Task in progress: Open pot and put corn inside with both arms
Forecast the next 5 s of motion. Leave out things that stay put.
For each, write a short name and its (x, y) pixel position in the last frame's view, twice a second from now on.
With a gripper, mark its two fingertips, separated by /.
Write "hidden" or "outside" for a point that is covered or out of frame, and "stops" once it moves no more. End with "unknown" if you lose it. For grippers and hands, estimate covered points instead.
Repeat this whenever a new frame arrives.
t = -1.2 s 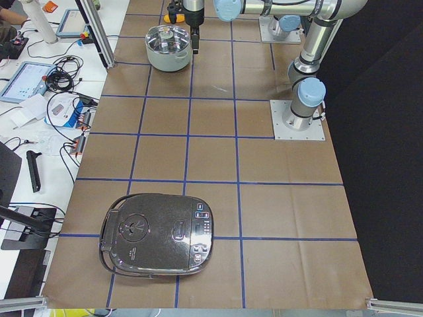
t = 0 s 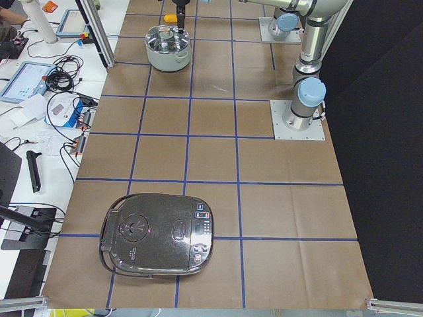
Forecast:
glass pot lid: (168, 39) (168, 39) (168, 39) (168, 39) (168, 38) (167, 37) (162, 44) (157, 80) (158, 103) (159, 114) (159, 115)
yellow corn cob: (174, 18) (174, 18) (174, 18) (174, 18) (174, 18) (174, 18) hidden (173, 1) (171, 22) (170, 35) (169, 42)
left gripper: (181, 34)/(181, 28) (171, 29)/(171, 24) (168, 33)/(168, 28) (167, 35)/(167, 31) (167, 34)/(167, 31) (167, 34)/(167, 30) (161, 41)/(161, 38) (155, 77)/(155, 73) (156, 101)/(157, 96) (160, 101)/(160, 95) (166, 82)/(166, 76)
right gripper: outside outside outside (174, 20)/(174, 17) (174, 20)/(174, 17) (174, 20)/(174, 17) (174, 12)/(174, 8) (173, 3)/(173, 0) (171, 25)/(171, 21) (170, 36)/(170, 32) (169, 40)/(169, 36)

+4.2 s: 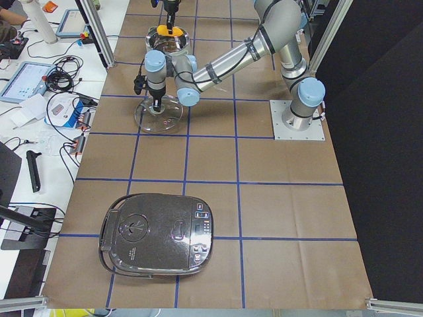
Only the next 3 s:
yellow corn cob: (170, 31) (170, 38) (169, 45) (169, 49) stops
left gripper: (157, 112)/(157, 106) (162, 92)/(163, 87) (168, 73)/(168, 67) (175, 57)/(175, 52) (185, 47)/(185, 41) (192, 43)/(192, 38) (198, 44)/(198, 39)
right gripper: (170, 34)/(170, 30) (170, 38)/(170, 34) (169, 41)/(169, 37) (169, 44)/(169, 39) outside outside outside

